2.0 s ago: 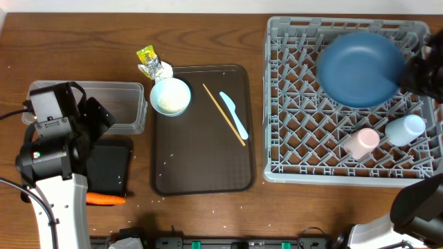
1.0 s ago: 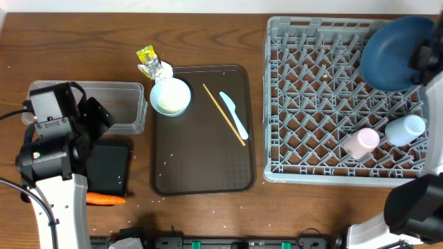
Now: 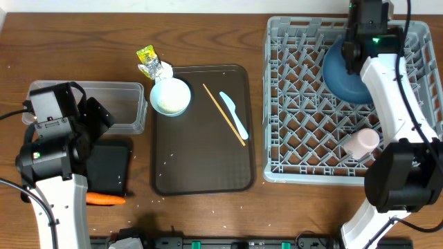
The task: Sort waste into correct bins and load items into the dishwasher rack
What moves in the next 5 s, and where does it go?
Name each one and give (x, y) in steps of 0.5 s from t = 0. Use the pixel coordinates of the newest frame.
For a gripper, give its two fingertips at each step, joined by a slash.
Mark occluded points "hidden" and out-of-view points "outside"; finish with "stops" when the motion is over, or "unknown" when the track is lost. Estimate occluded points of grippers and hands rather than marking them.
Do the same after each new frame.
large dark blue bowl: (358, 69) (357, 66) (359, 67) (359, 67) (356, 71) (366, 61) (359, 55) (341, 52) (323, 49) (314, 43) (300, 38)
robot's right gripper: (396, 45)/(396, 45) (333, 70)/(348, 68) (305, 69)/(319, 66) (313, 69)/(324, 68) (318, 75)/(318, 75) (322, 55)/(322, 55) (327, 46)/(327, 46) (310, 44)/(310, 44) (319, 44)/(319, 44) (315, 38)/(315, 38) (300, 38)/(300, 38)

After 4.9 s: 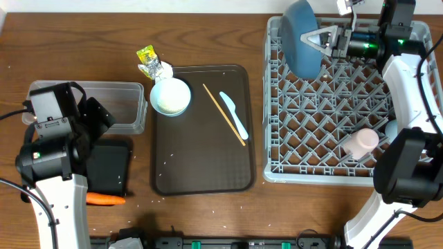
large dark blue bowl: (301, 39) (296, 36) (305, 40) (314, 45) (320, 52) (321, 61) (325, 83) (325, 89) stops
robot's left gripper: (67, 140)/(99, 113) (67, 140)/(99, 113) (67, 140)/(100, 113) (67, 140)/(99, 113) (67, 140)/(99, 113) (67, 140)/(100, 113) (67, 140)/(99, 113) (67, 140)/(99, 113) (67, 138)/(99, 111) (107, 122)/(138, 103) (147, 126)/(182, 118)
robot's right gripper: (301, 38)/(301, 38) (292, 39)/(292, 39) (298, 30)/(298, 30) (320, 39)/(320, 39) (334, 43)/(334, 43) (337, 47)/(337, 51) (348, 49)/(348, 52) (356, 32)/(356, 30) (310, 46)/(329, 51) (294, 63)/(334, 67) (280, 71)/(304, 69)

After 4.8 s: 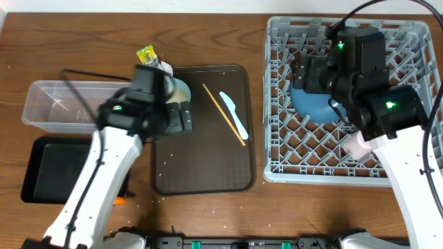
wooden chopstick: (224, 115) (224, 115) (222, 117) (221, 120) (230, 117) (253, 102) (266, 97) (269, 104) (272, 110) stops
light blue plastic knife: (234, 115) (234, 115) (234, 115) (234, 115) (234, 115) (234, 115) (234, 115) (234, 115) (234, 115) (235, 108) (236, 99)
robot's left gripper: (155, 125)/(189, 119) (106, 131)/(139, 110) (92, 140)/(124, 116) stops
robot's right gripper: (291, 66)/(323, 67) (230, 92)/(244, 85) (215, 117)/(222, 111) (221, 121)/(225, 118) (229, 126)/(229, 126) (236, 106)/(236, 106) (276, 90)/(276, 90) (265, 80)/(272, 80) (235, 107)/(243, 104) (235, 117)/(241, 114) (235, 116)/(235, 116)

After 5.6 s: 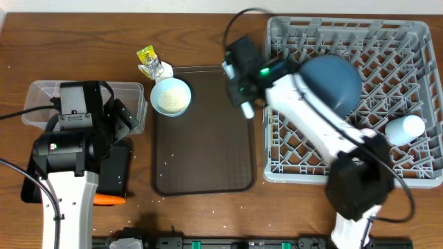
light blue plastic knife: (237, 90) (283, 80) (279, 107) (278, 113) stops
small light blue bowl: (170, 97) (170, 97) (170, 97) (170, 97) (170, 97) hidden (175, 109) (176, 114) stops
white rice: (172, 100) (172, 100) (172, 100) (172, 100) hidden hidden hidden hidden (179, 120) (179, 120) hidden
crumpled white napkin: (164, 77) (164, 77) (164, 77) (164, 77) (164, 77) (164, 77) (164, 83) (164, 92) hidden (164, 96) (164, 97)
robot's left gripper: (92, 140)/(124, 116) (92, 140)/(124, 116) (92, 140)/(125, 116) (135, 113)/(164, 96) (173, 96)/(192, 96) (178, 105)/(195, 107) (187, 111)/(193, 112) (193, 122)/(194, 123) (191, 103)/(192, 103) (192, 114)/(207, 116) (196, 122)/(198, 122)
robot's right gripper: (243, 89)/(244, 89) (281, 83)/(283, 83) (272, 82)/(286, 83) (288, 57)/(313, 56) (292, 66)/(317, 65) stops

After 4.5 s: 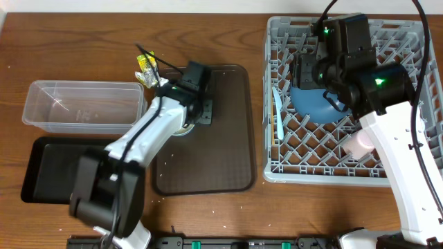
small light blue bowl: (177, 117) (177, 117) hidden hidden hidden (78, 152) (64, 154) (52, 156) (49, 156) (54, 157) (59, 158)
white rice: (179, 120) hidden hidden hidden hidden (80, 160) (71, 171) (64, 180) stops
robot's left gripper: (192, 114)/(207, 116) (196, 122)/(198, 122) (190, 126)/(191, 126) (185, 109)/(186, 109) (125, 114)/(126, 114) (74, 132)/(74, 131) (58, 139)/(58, 138) (55, 144)/(55, 144) (51, 142)/(51, 142) (49, 143)/(49, 143) (59, 141)/(59, 141)

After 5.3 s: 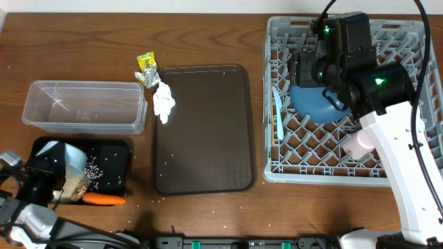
small light blue bowl: (62, 158) (60, 156) (59, 150) (68, 120) (139, 87) (214, 85) (289, 82) (280, 90) (276, 97) (273, 102) (273, 102)
robot's left gripper: (63, 143)/(62, 143) (61, 138)/(61, 138) (59, 137)/(59, 136) (64, 100)/(64, 100) (159, 83)/(159, 83) (246, 84)/(247, 85) (296, 87)/(296, 87) (289, 93)/(289, 93) (280, 91)/(286, 92) (258, 92)/(263, 87) (223, 77)/(225, 67)
robot's right gripper: (290, 64)/(318, 64) (290, 65)/(318, 64) (290, 65)/(318, 64) (289, 65)/(318, 64) (294, 63)/(322, 64) (343, 58)/(371, 68) (347, 63)/(375, 74) stops

